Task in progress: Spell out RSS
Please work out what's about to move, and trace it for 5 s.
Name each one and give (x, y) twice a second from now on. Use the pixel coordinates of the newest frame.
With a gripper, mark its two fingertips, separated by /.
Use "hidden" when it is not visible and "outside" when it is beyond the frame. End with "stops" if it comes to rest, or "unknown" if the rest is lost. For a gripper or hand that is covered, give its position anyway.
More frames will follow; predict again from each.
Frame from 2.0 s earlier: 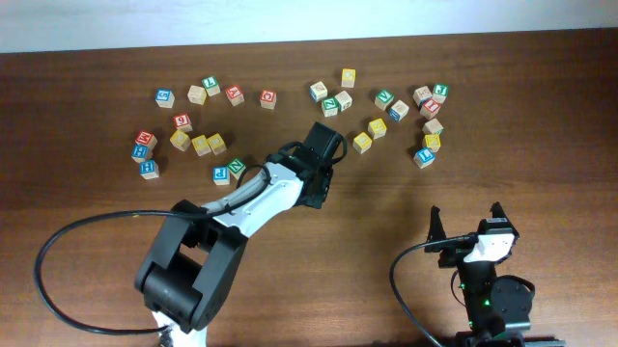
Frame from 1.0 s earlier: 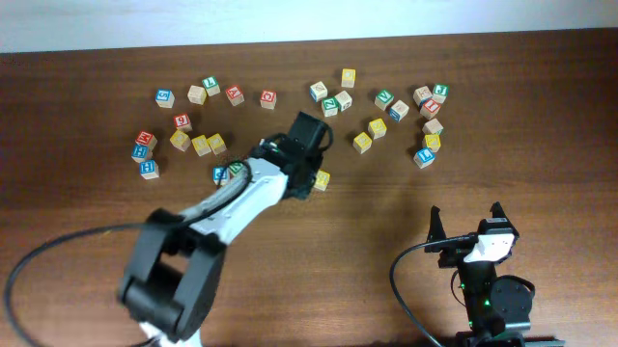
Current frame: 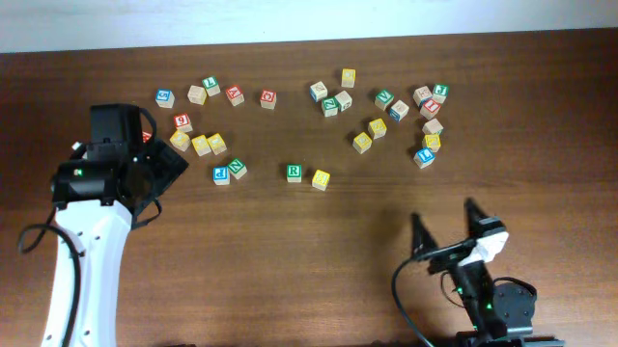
robot's right gripper: (413, 216)/(455, 203) (446, 225)/(484, 190) (428, 100)/(479, 95) (356, 84)/(394, 99) (354, 113)/(384, 135) (363, 111)/(387, 134) (367, 119)/(386, 137) (376, 127)/(388, 139) (378, 131)/(387, 137) (378, 140)/(390, 144) (332, 180)/(343, 181)

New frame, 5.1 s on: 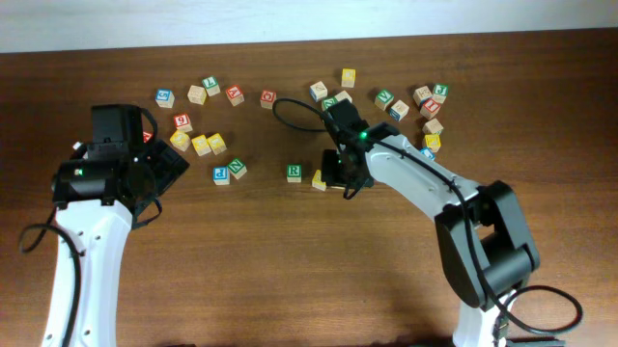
yellow S block: (321, 180) (317, 179) (313, 178) (309, 177) stops
robot's left gripper: (134, 205)/(172, 166) (134, 205)/(172, 166) (134, 205)/(172, 166) (134, 205)/(172, 166) (134, 205)/(172, 166) (134, 204)/(172, 166) (134, 204)/(172, 165) (168, 175)/(179, 165) (255, 165)/(255, 165) (272, 169)/(272, 169) (277, 172)/(277, 172)
robot's right gripper: (330, 178)/(341, 179) (327, 180)/(338, 181) (322, 174)/(332, 174) (320, 177)/(331, 177) (317, 177)/(334, 177) (327, 160)/(351, 161) (359, 147)/(401, 155) (367, 145)/(405, 152) (376, 163)/(376, 163) (361, 172)/(361, 172) (340, 175)/(340, 175)

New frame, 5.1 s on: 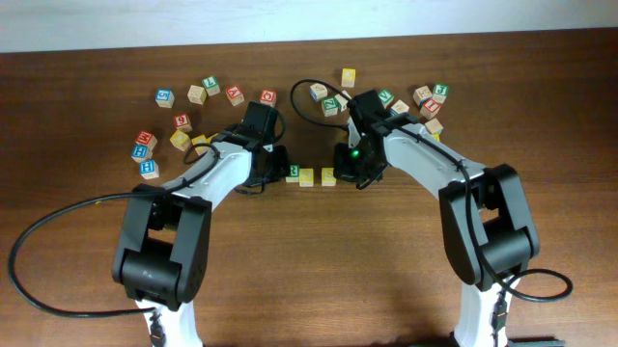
robot's left gripper: (278, 173)/(278, 173) (282, 174)/(282, 174) (286, 178)/(286, 178) (282, 179)/(282, 179) (275, 150)/(275, 150) (291, 154)/(291, 154) (293, 163)/(293, 163) stops
robot's right gripper: (339, 175)/(339, 175) (339, 174)/(339, 174) (333, 175)/(333, 175) (342, 180)/(342, 180) (351, 177)/(352, 177) stops

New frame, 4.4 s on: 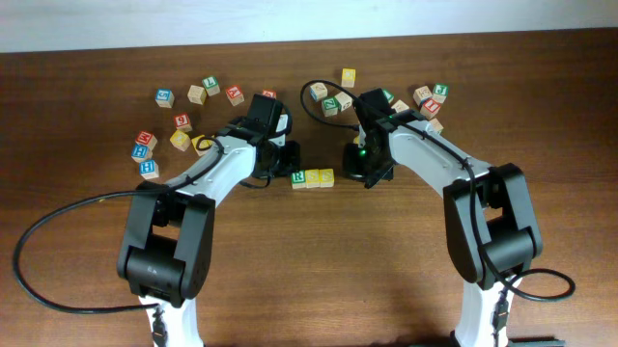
robot's left gripper: (294, 167)/(294, 167) (294, 167)/(294, 167) (264, 169)/(264, 169) (279, 174)/(279, 174) (284, 178)/(284, 178) stops
robot's right gripper: (352, 176)/(352, 176) (352, 176)/(352, 176) (350, 174)/(351, 174) (340, 175)/(340, 175) (339, 174)/(339, 174) (339, 174)/(339, 174) (334, 175)/(334, 175) stops

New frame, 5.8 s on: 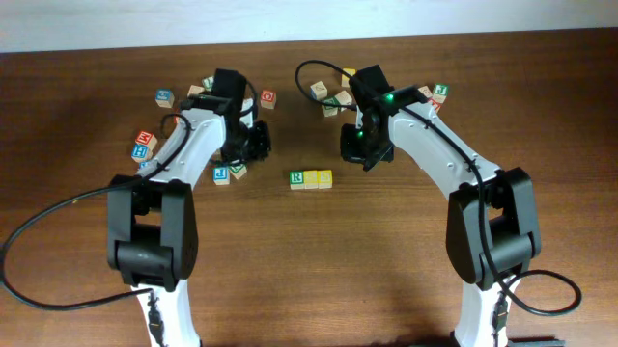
robot's left gripper: (264, 156)/(264, 156) (297, 152)/(304, 151) (298, 155)/(298, 155) (299, 158)/(299, 158) (297, 155)/(297, 155) (277, 149)/(277, 149) (274, 149)/(274, 149) (285, 152)/(285, 152) (297, 165)/(297, 165) stops
robot's right gripper: (350, 158)/(354, 159) (337, 156)/(372, 160) (350, 155)/(368, 157) (351, 155)/(367, 157) (355, 171)/(363, 172) (336, 189)/(338, 189) (332, 195)/(333, 195) (342, 192)/(343, 192) (367, 180)/(367, 180) stops

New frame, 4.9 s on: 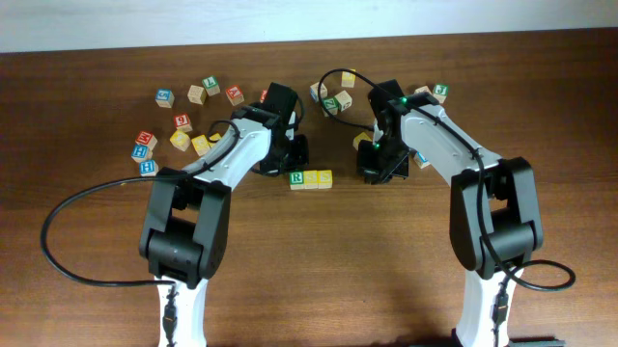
robot's left gripper: (299, 167)/(299, 167) (300, 167)/(300, 167) (299, 167)/(299, 167) (290, 158)/(290, 158) (272, 174)/(272, 174) (278, 174)/(278, 174) (283, 178)/(283, 178) stops
robot's right gripper: (367, 180)/(367, 180) (367, 180)/(367, 180) (367, 180)/(367, 180) (367, 180)/(367, 180) (354, 177)/(354, 177) (341, 175)/(342, 175) (339, 176)/(340, 176) (338, 177)/(339, 177) (332, 179)/(333, 179) stops

